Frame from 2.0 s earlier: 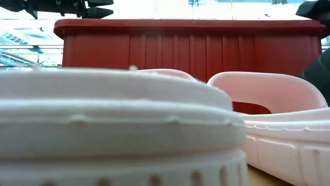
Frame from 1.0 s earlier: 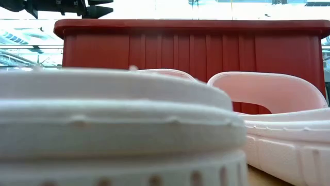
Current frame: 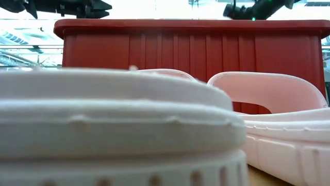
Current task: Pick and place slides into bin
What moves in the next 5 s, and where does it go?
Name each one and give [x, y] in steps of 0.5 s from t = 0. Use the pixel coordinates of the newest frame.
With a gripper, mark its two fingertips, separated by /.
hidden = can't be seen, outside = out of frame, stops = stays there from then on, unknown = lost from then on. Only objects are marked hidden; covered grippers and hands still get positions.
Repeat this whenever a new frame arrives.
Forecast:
right gripper: [211, 44]/[219, 52] [219, 57]/[228, 64] [227, 70]/[237, 76] [232, 78]/[242, 83] [232, 78]/[242, 83] [232, 76]/[249, 83] [229, 59]/[247, 65] [227, 34]/[240, 44] outside outside outside

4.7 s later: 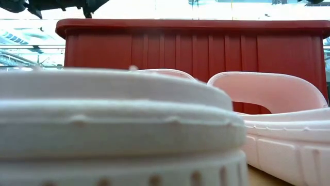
pink slide sandal: [278, 125] [278, 125] [278, 125] [278, 125] [279, 124] [281, 122] [279, 109] [279, 99] [264, 58] [241, 20] hidden
right gripper: outside outside outside outside [237, 59]/[270, 72] [242, 82]/[258, 103] [241, 89]/[248, 100] [248, 82]/[254, 89] [257, 65]/[262, 72] outside outside

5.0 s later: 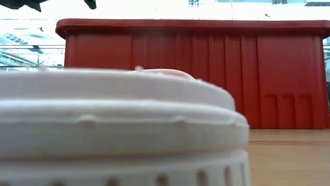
right gripper: outside outside outside outside outside [194, 56]/[201, 62] [209, 75]/[216, 80] [211, 87]/[218, 92] [211, 92]/[220, 98] [208, 90]/[224, 96] [201, 71]/[218, 77]

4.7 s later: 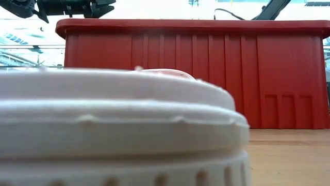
pink slide sandal: [124, 129] [124, 129] [124, 129] [124, 129] [124, 129] [124, 129] [129, 129] [156, 131] [183, 132] [198, 131] [213, 130]
right gripper: [206, 89]/[226, 96] [197, 59]/[213, 64] [188, 30]/[201, 32] [179, 0]/[188, 1] outside outside [185, 9]/[175, 20] [171, 45]/[171, 57] [157, 80]/[168, 94] [158, 84]/[165, 96] [158, 88]/[162, 98]

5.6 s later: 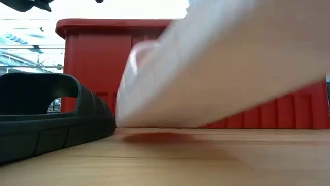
pink slide sandal: [217, 59] [138, 15] hidden hidden hidden hidden hidden hidden hidden hidden hidden
right gripper: [151, 54]/[154, 62] outside outside outside outside [186, 28]/[190, 34] [194, 40]/[199, 46] [217, 65]/[223, 70] [230, 65]/[236, 70] [232, 69]/[238, 74] [234, 72]/[240, 77]

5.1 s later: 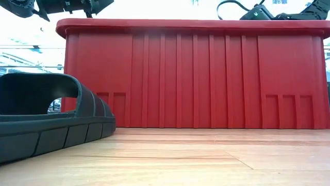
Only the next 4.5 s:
red plastic bin: [195, 74] [196, 74] [196, 74] [199, 73] [201, 73] [204, 72] stops
right gripper: [235, 72]/[241, 78] [235, 72]/[241, 78] [235, 72]/[241, 78] [236, 69]/[245, 74] [238, 64]/[250, 70] [240, 59]/[255, 66] [228, 42]/[242, 51] [223, 31]/[236, 40] [212, 15]/[218, 23] outside

